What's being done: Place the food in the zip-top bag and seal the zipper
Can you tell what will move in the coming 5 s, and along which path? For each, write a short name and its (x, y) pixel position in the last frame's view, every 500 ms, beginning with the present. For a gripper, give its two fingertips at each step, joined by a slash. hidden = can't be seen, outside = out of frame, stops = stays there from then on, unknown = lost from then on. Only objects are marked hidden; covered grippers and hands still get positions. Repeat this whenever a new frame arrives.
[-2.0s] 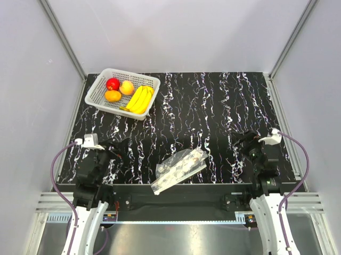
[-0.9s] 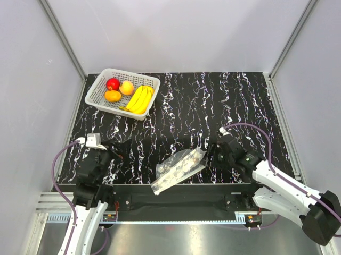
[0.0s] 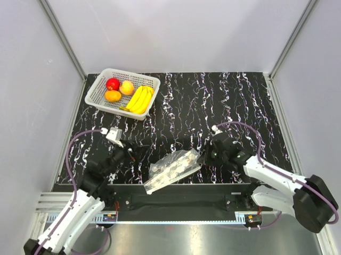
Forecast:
clear dotted zip-top bag: (173, 169) (173, 169) (173, 169) (172, 169) (168, 168) (166, 166) (167, 161) (185, 145) (189, 147) (194, 147) (200, 147)
robot's left gripper: (135, 141)/(149, 145) (157, 144)/(170, 154) (169, 155)/(176, 161) (177, 166)/(182, 168) (177, 169)/(181, 170) (179, 168)/(182, 168) (174, 159)/(182, 163) (165, 134)/(176, 147) (165, 133)/(175, 150) (171, 138)/(178, 155) (175, 140)/(181, 155)
robot's right gripper: (198, 161)/(198, 161) (195, 160)/(200, 161) (193, 162)/(204, 162) (191, 163)/(201, 163) (189, 164)/(194, 164) (187, 167)/(190, 168) (187, 157)/(187, 157) (196, 142)/(196, 142) (198, 143)/(198, 143) (200, 139)/(200, 139) (200, 139)/(200, 139)

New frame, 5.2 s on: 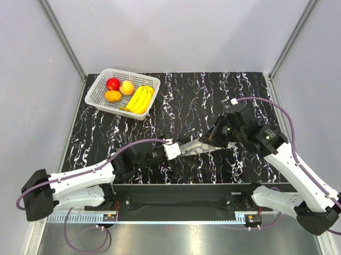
clear dotted zip-top bag: (203, 147) (204, 147) (207, 148) (201, 136) (198, 126) (196, 124) (191, 128) (189, 128) (195, 129) (199, 132) (197, 133)
robot's left gripper: (176, 140)/(181, 154) (177, 140)/(181, 151) (183, 141)/(184, 142) (188, 132)/(188, 132) (189, 127)/(189, 127) (188, 130)/(188, 130) (188, 130)/(188, 130) (185, 129)/(185, 129) (191, 125)/(191, 125) (181, 127)/(181, 127) (180, 124)/(183, 125)
robot's right gripper: (200, 139)/(200, 139) (200, 139)/(200, 139) (200, 140)/(200, 140) (199, 134)/(215, 141) (191, 138)/(203, 140) (188, 133)/(198, 131) (194, 129)/(200, 129) (199, 125)/(199, 125) (217, 116)/(217, 116) (220, 125)/(220, 125) (204, 122)/(204, 122)

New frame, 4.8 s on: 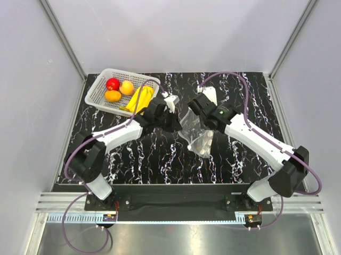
clear dotted zip-top bag: (197, 133) (197, 133) (200, 130) (211, 128) stops
yellow banana bunch: (139, 100) (139, 100) (139, 100) (139, 100) (139, 100) (139, 100) (140, 99) (141, 99) (141, 99) (141, 100) (138, 90)
robot's left gripper: (181, 128)/(182, 128) (176, 119)/(184, 122) (143, 104)/(156, 102) (125, 102)/(135, 92) (114, 99)/(129, 92) (113, 106)/(130, 103) (123, 111)/(134, 109) (133, 110)/(139, 108) (127, 111)/(143, 108) (131, 119)/(142, 117) (132, 109)/(141, 107)
robot's right gripper: (210, 123)/(210, 123) (200, 124)/(200, 124) (208, 118)/(208, 118) (216, 114)/(216, 114) stops

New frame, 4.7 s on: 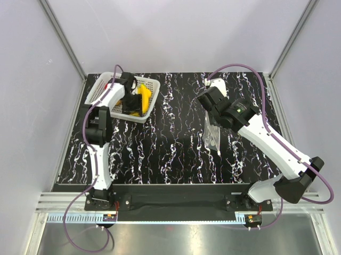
clear dotted zip-top bag: (212, 131) (209, 128) (200, 124) (199, 124) (200, 126) stops
yellow banana bunch: (140, 100) (136, 81) (160, 102) (153, 95) (134, 89) (126, 102) (121, 109) (120, 109) (119, 108) (117, 107) (116, 105)
orange mango: (113, 99) (112, 99) (112, 99) hidden (144, 95) (141, 100) (140, 103) (140, 103) (139, 104) (136, 99) (146, 101)
robot's left gripper: (132, 118)/(141, 116) (134, 102)/(143, 99) (162, 126)/(168, 126) (156, 120)/(163, 120) (134, 109)/(142, 105) (113, 111)/(127, 103) (116, 103)/(131, 95) (128, 97)/(143, 92) (130, 106)/(145, 103) (130, 102)/(141, 99) (151, 109)/(160, 106)
robot's right gripper: (218, 117)/(218, 117) (214, 114)/(214, 114) (206, 112)/(206, 112) (204, 113)/(204, 113) (205, 114)/(205, 114) stops

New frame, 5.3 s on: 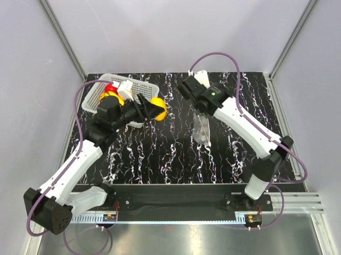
clear dotted zip-top bag: (201, 126) (227, 116) (212, 129) (205, 138) (200, 139) (202, 140) (203, 140) (200, 140) stops
orange mango: (158, 109) (164, 113) (164, 127) (163, 130) (168, 133) (174, 134) (176, 135) (179, 141) (186, 144) stops
robot's left gripper: (156, 110)/(164, 109) (160, 114)/(169, 113) (159, 128)/(168, 127) (158, 131)/(167, 130) (167, 135)/(176, 134) (172, 135)/(179, 133) (174, 139)/(180, 136) (179, 142)/(184, 141) (187, 142)/(193, 143) stops
robot's right gripper: (207, 109)/(207, 109) (231, 103)/(231, 103) (202, 121)/(202, 121) (190, 129)/(190, 129) (187, 131)/(187, 131) (189, 130)/(189, 130) (190, 130)/(190, 130) (188, 131)/(188, 131) (185, 131)/(185, 131) (186, 130)/(186, 130) (188, 130)/(188, 130)

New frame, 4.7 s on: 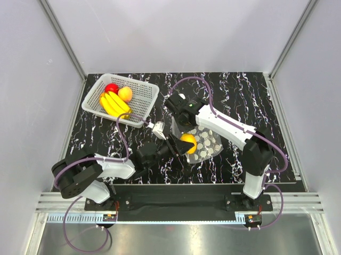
clear dotted zip-top bag: (197, 140) (200, 140) (201, 140) (201, 141) (201, 141) (200, 140) (199, 139) (201, 137) (204, 137) stops
orange mango: (188, 143) (188, 143) (188, 143) (190, 142) (198, 141) (208, 142) (209, 142) (208, 143) (209, 142) (213, 142) (214, 142)
robot's left gripper: (186, 143)/(193, 143) (186, 142)/(192, 143) (186, 143)/(192, 142) (187, 142)/(195, 139) (184, 140)/(197, 138) (174, 138)/(188, 137) (171, 145)/(182, 145) (179, 140)/(179, 140) (180, 139)/(180, 139) (171, 140)/(184, 140) (152, 130)/(168, 127)
robot's right gripper: (187, 130)/(187, 130) (188, 130)/(188, 130) (190, 131)/(190, 131) (191, 132)/(191, 132) (192, 131)/(192, 131) (193, 130)/(193, 130) (194, 129)/(194, 129) (208, 125)/(208, 125) (214, 121)/(214, 121) (213, 120)/(213, 120) (210, 121)/(210, 121)

